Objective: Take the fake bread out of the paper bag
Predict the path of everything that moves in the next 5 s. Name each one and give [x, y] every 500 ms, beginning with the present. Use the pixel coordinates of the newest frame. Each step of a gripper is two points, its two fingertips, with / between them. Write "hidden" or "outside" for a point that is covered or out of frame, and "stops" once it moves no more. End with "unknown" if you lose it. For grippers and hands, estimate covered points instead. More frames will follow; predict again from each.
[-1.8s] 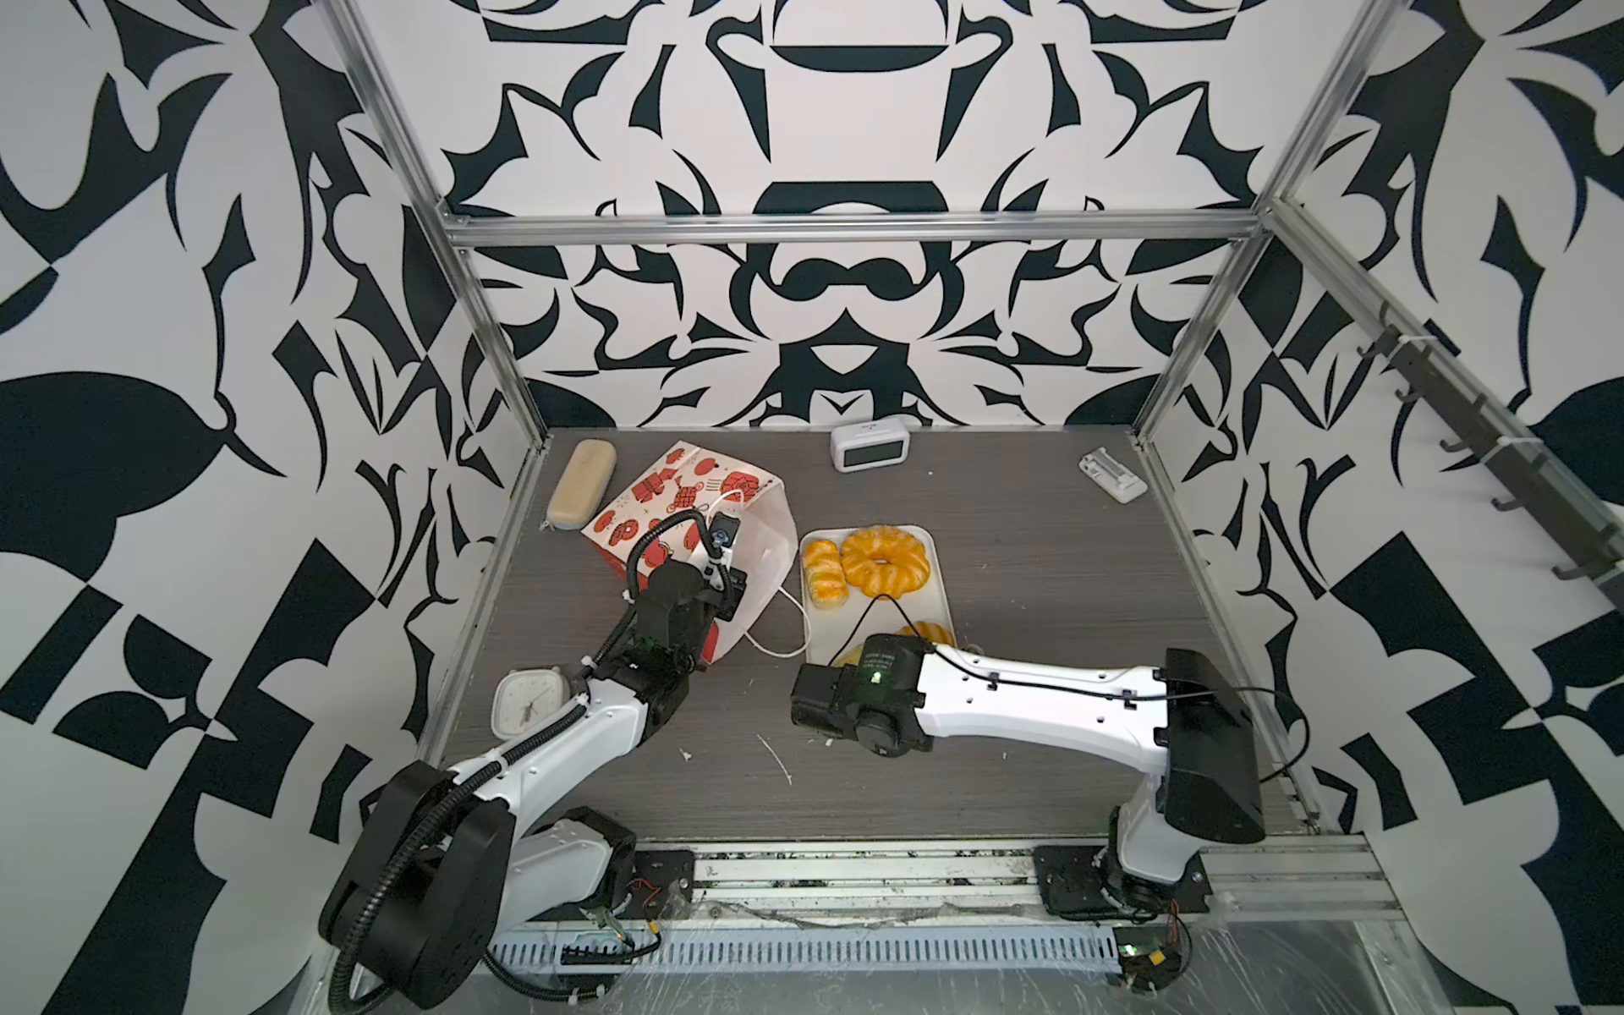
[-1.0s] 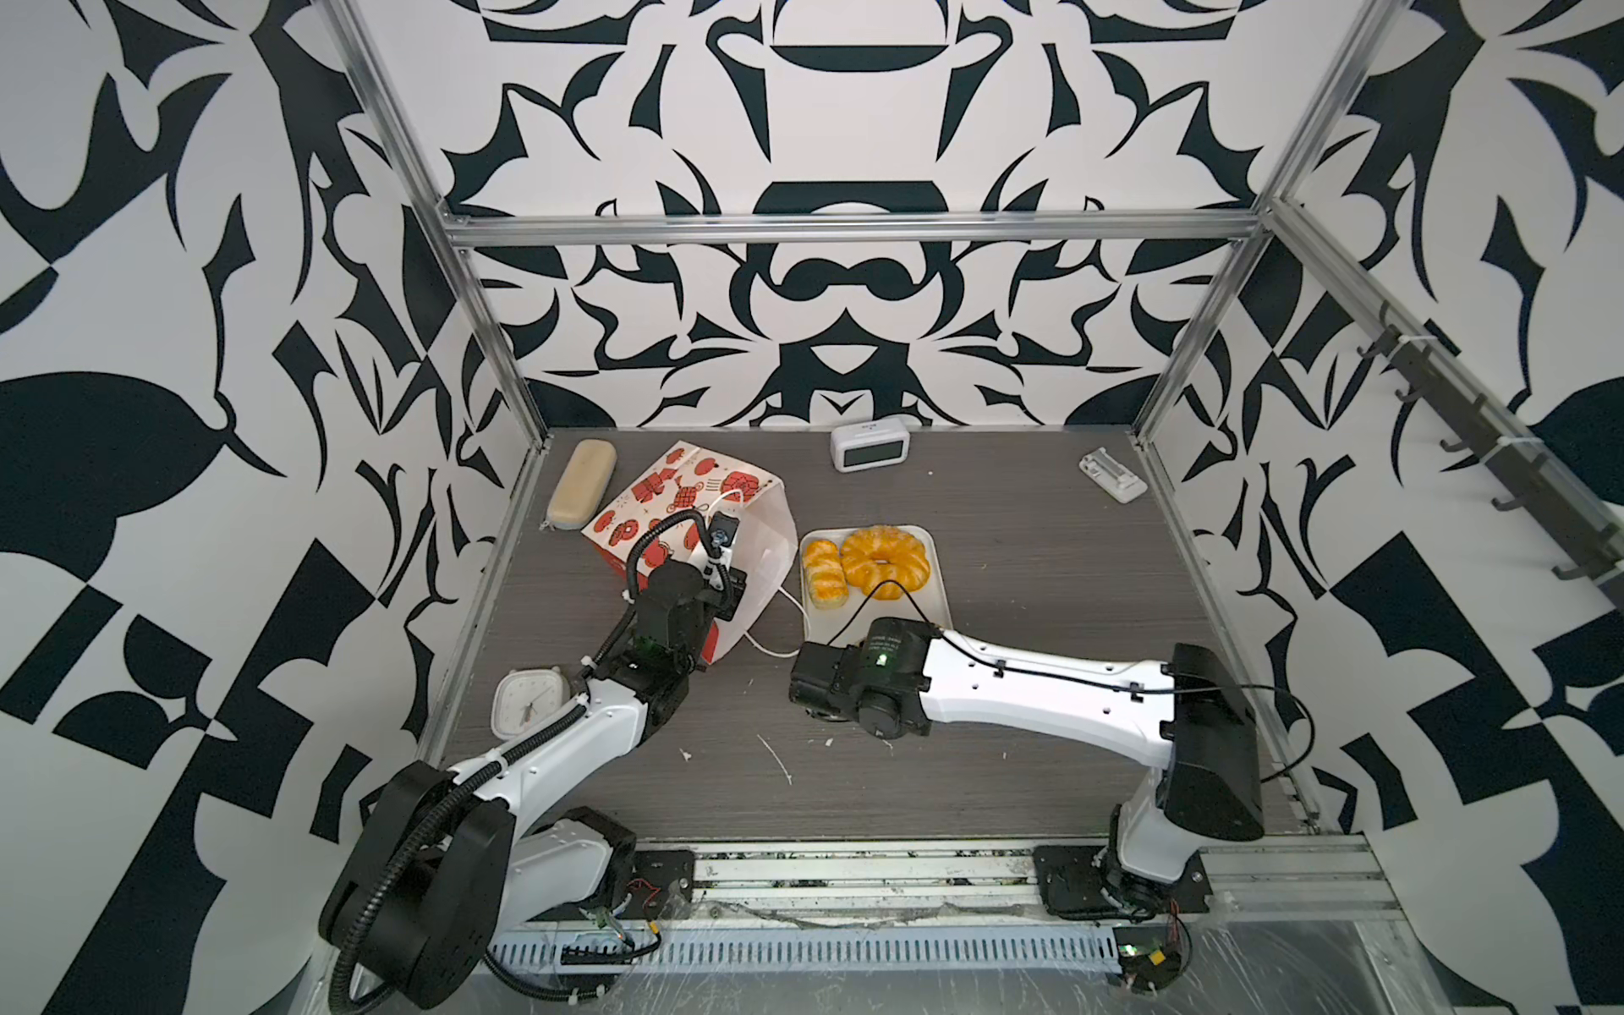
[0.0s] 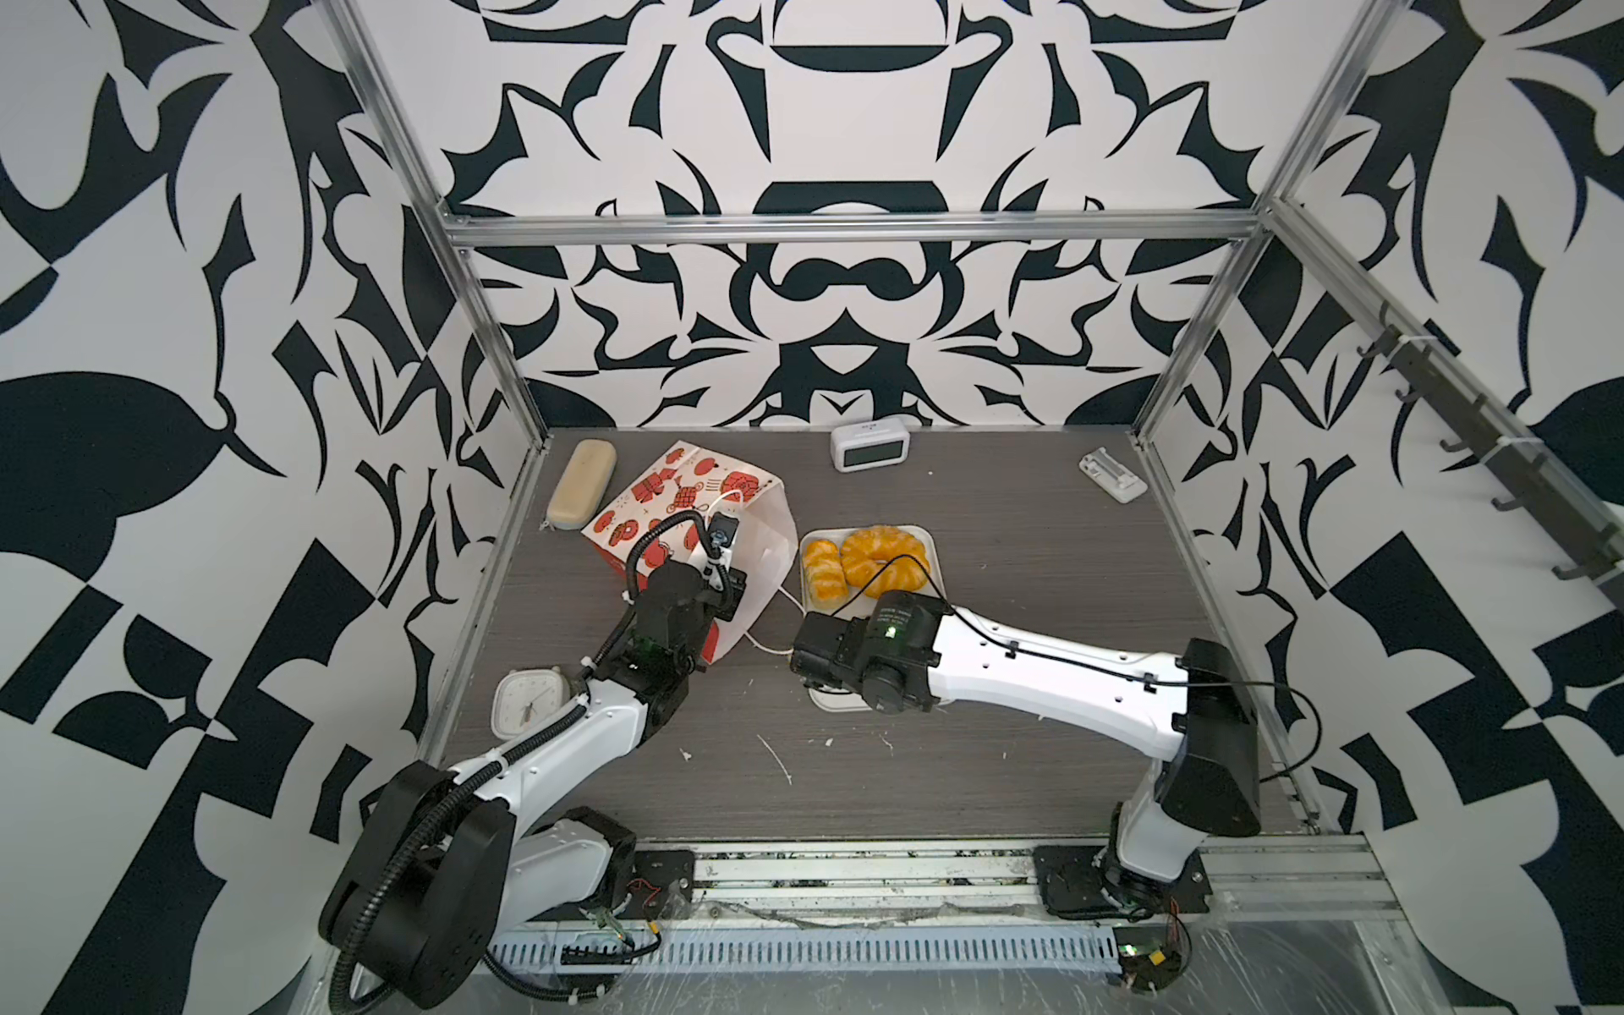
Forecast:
robot's right gripper: [914, 655]/[909, 635] [931, 664]/[926, 646] [920, 660]/[910, 633] [905, 656]/[897, 627] [901, 657]/[892, 623] [905, 649]/[898, 615] [896, 639]/[890, 605] [889, 632]/[883, 600] [889, 635]/[883, 604] [891, 657]/[885, 627] [883, 656]/[877, 623]

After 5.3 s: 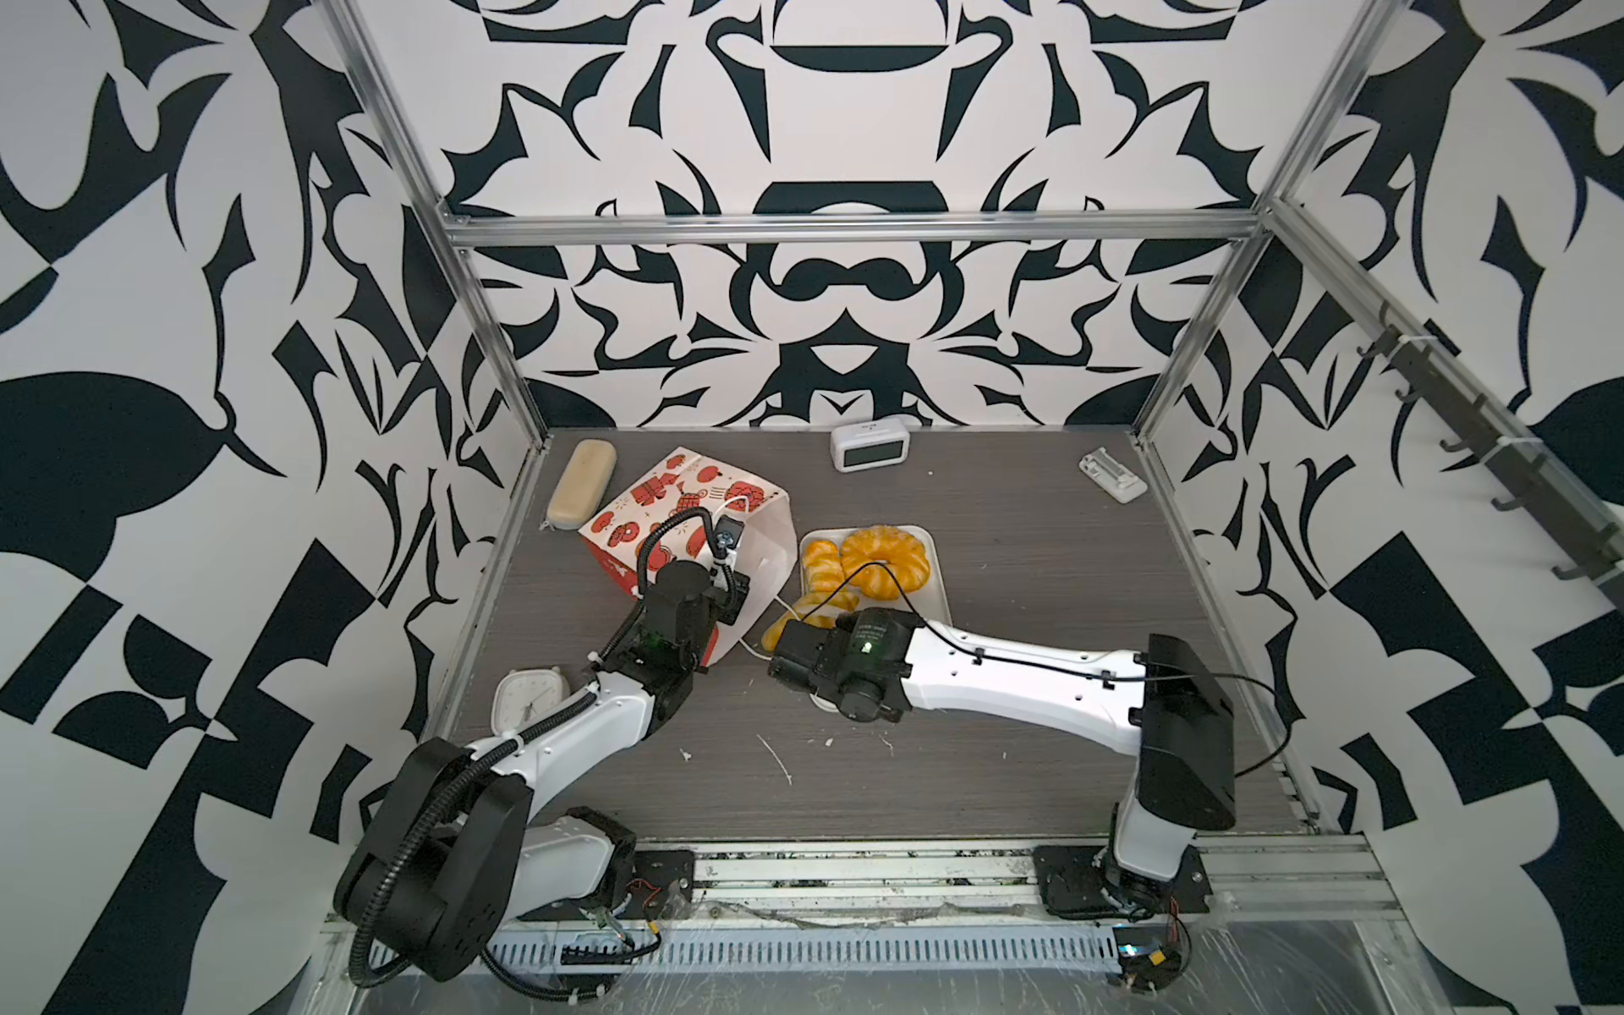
golden fake croissant: [804, 629] [804, 627] [804, 627] [804, 627] [805, 627] [809, 633] [825, 642] stops
robot's right gripper: [882, 650]/[875, 617] [892, 641]/[885, 608] [899, 641]/[896, 608] [904, 639]/[904, 606] [912, 650]/[914, 622] [917, 650]/[919, 632] [933, 644]/[935, 628] [940, 649]/[941, 634] [929, 643]/[933, 618] [948, 666]/[953, 651] [921, 720]/[926, 704]

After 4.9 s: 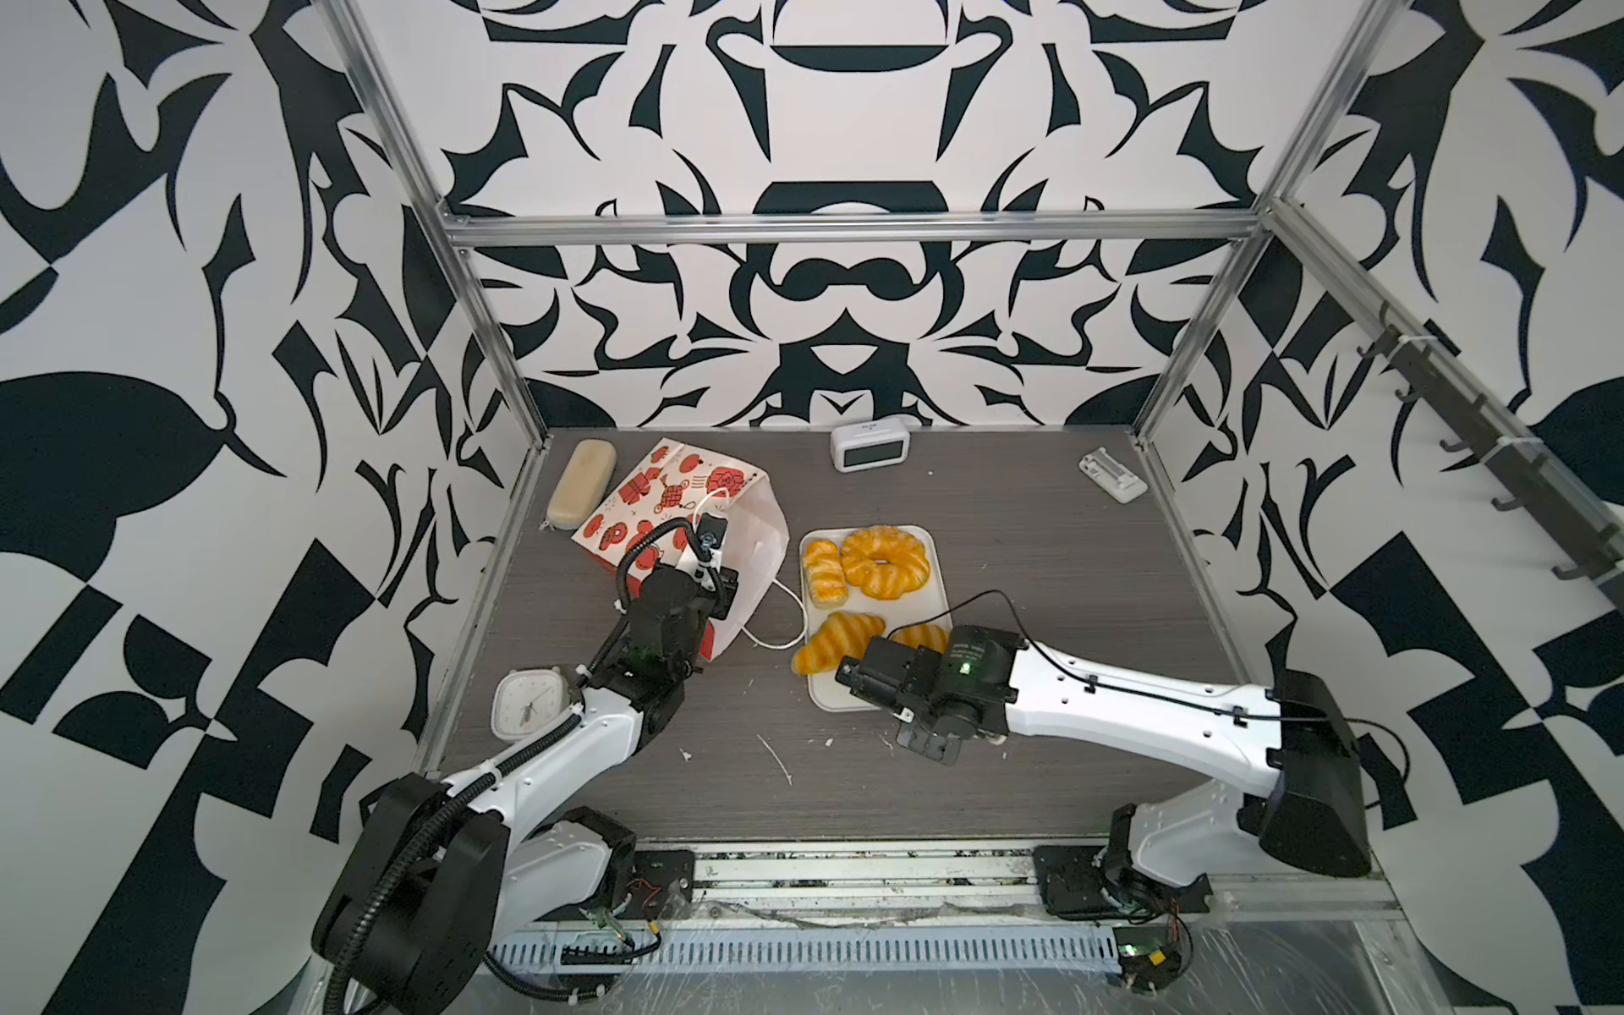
red-patterned white paper bag: [690, 535] [685, 533] [685, 533] [687, 534] [694, 537] [720, 547] [732, 555] [736, 562] [726, 555] stops
robot's left gripper: [707, 537]/[708, 537] [702, 534]/[703, 534] [701, 533]/[703, 534] [701, 534]/[703, 534] [709, 538]/[711, 539] [736, 539]/[738, 540] [757, 554]/[759, 555] [762, 557]/[763, 558] [755, 554]/[757, 555] stops
robot's right gripper: [926, 718]/[931, 703] [875, 703]/[881, 689] [855, 706]/[861, 692] [886, 715]/[893, 701] [900, 665]/[910, 653] [853, 665]/[862, 654] [825, 662]/[843, 642] [820, 629]/[846, 611] [792, 601]/[822, 587] [775, 593]/[805, 583] [788, 601]/[820, 592]

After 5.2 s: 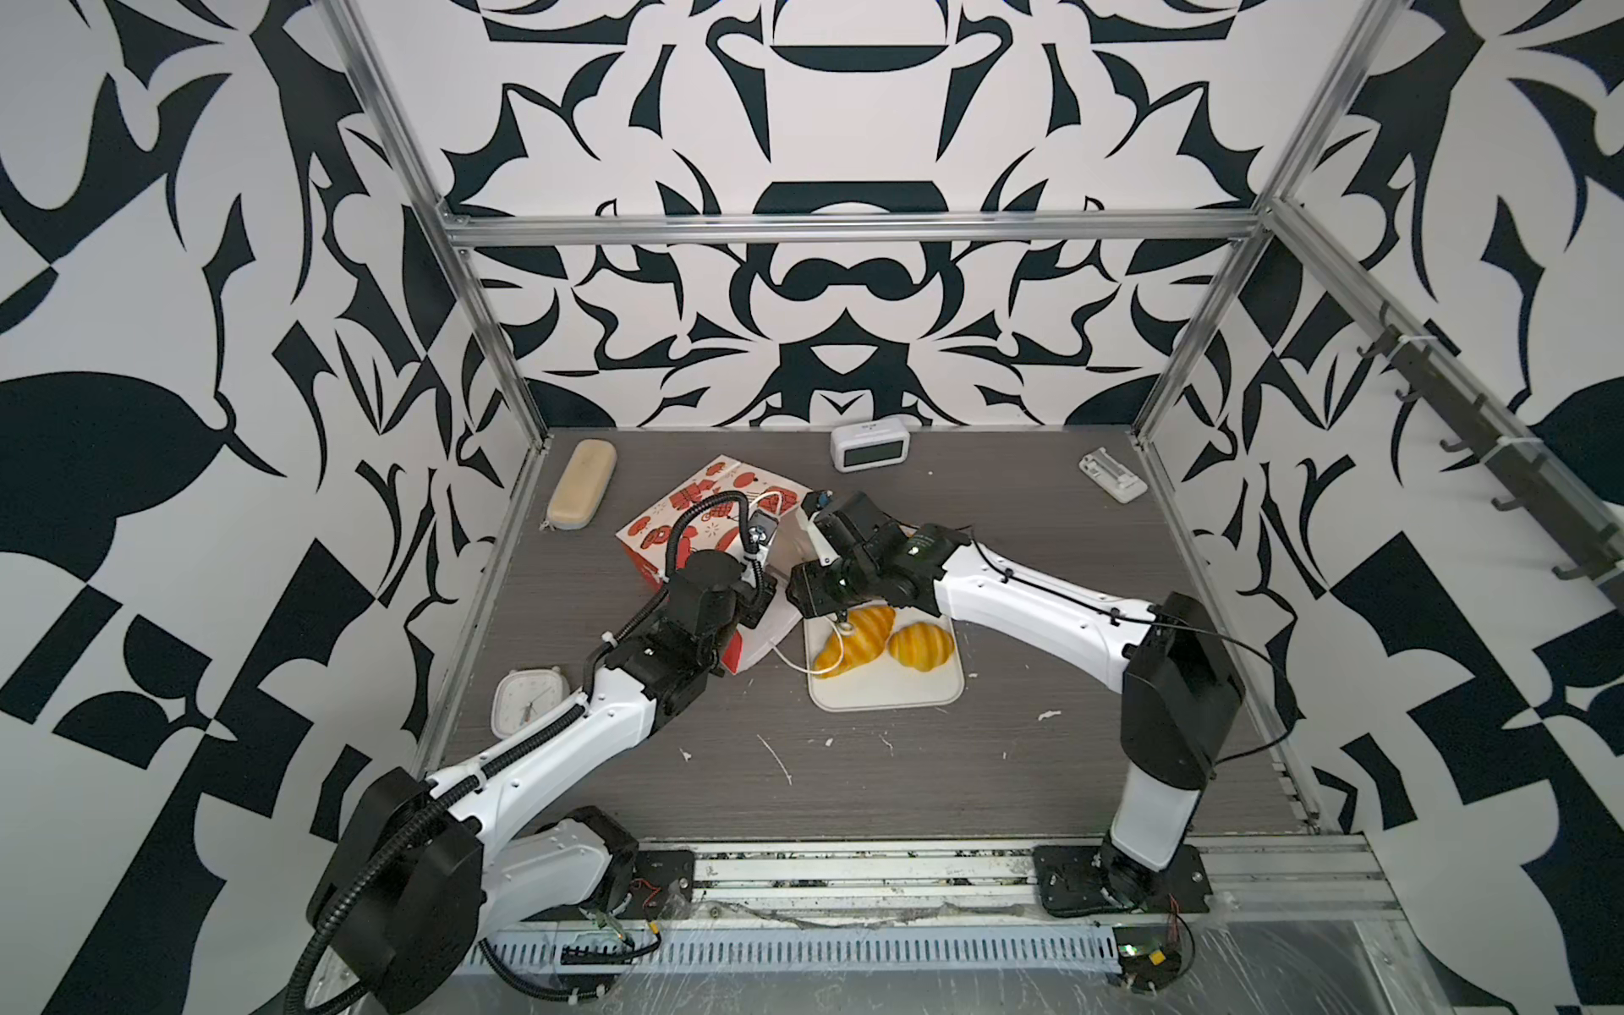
robot's right gripper: [789, 593]/[820, 584] [782, 603]/[813, 593] [779, 609]/[809, 600] [789, 615]/[820, 606] [796, 612]/[827, 603] [781, 617]/[811, 607] [778, 625]/[807, 616] [791, 638]/[818, 632] [782, 643]/[810, 637] [767, 631]/[795, 624] [759, 615]/[788, 610]

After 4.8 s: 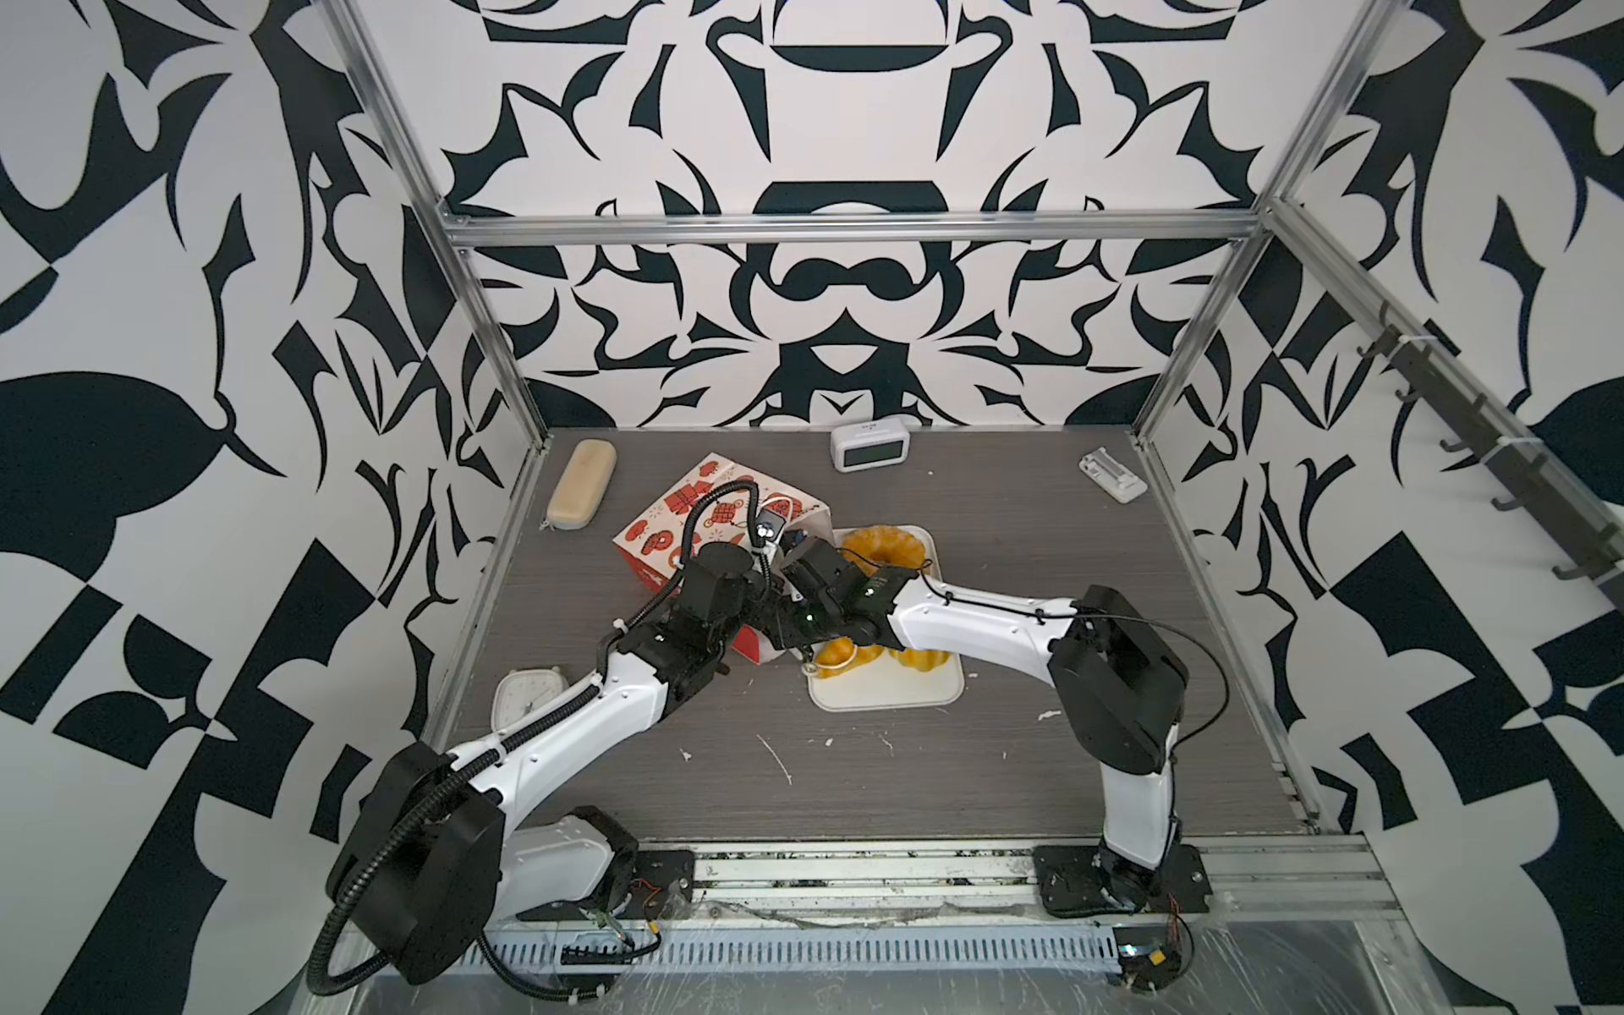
robot's right gripper: [763, 624]/[792, 618] [763, 621]/[791, 617] [769, 609]/[795, 607] [760, 601]/[785, 599] [762, 598]/[782, 597] [752, 591]/[777, 590] [750, 587]/[765, 586] [774, 602]/[787, 601] [785, 615]/[797, 614] [760, 608]/[781, 604] [752, 623]/[775, 620]

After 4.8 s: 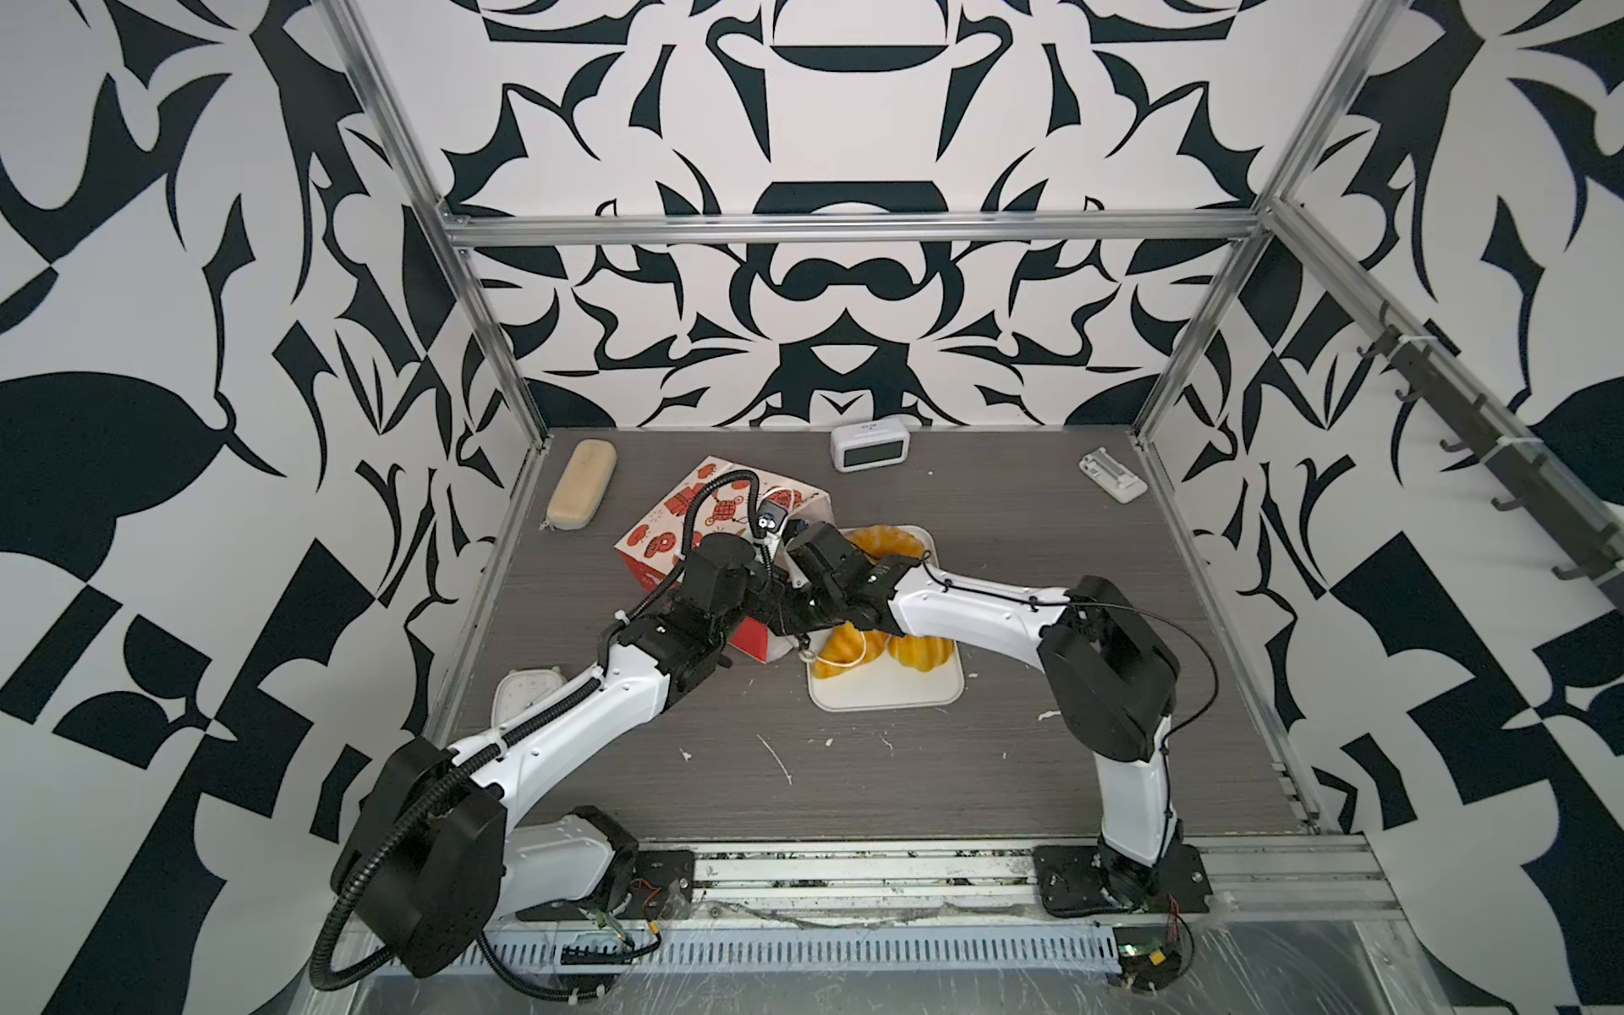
ring-shaped fake bread: hidden hidden hidden hidden hidden hidden [830, 579] [872, 577] [908, 575] stops
robot's right gripper: [758, 617]/[781, 613] [748, 620]/[763, 618] [763, 624]/[775, 623] [781, 633]/[792, 632] [792, 636]/[802, 635] [826, 643]/[837, 641] [881, 655]/[893, 653] [933, 666]/[946, 664] [967, 661]/[981, 659] stops

